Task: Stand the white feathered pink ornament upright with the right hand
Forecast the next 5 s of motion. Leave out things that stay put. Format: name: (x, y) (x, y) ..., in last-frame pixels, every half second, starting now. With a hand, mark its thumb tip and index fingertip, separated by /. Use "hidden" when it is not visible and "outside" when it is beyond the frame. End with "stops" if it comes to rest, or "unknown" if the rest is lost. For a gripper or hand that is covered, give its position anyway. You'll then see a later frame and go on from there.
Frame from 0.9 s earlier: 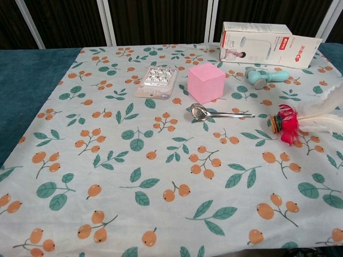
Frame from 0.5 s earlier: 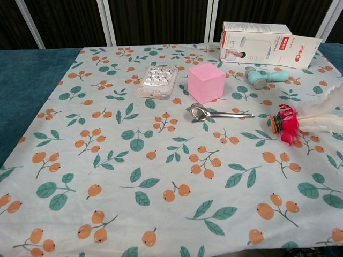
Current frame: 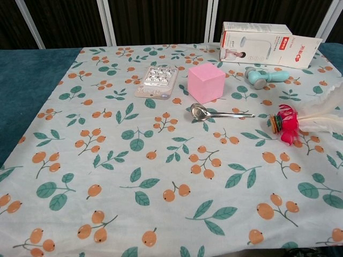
white feathered pink shuttlecock ornament: (313, 116) (313, 116) (313, 116) (313, 116) (313, 116) (313, 113) (312, 110) (308, 103) (299, 99) (288, 101) (280, 101)
right robot hand: outside outside outside outside outside outside outside (324, 69)/(321, 60) (309, 70)/(304, 59) (291, 76)/(276, 57) (289, 84)/(258, 35)

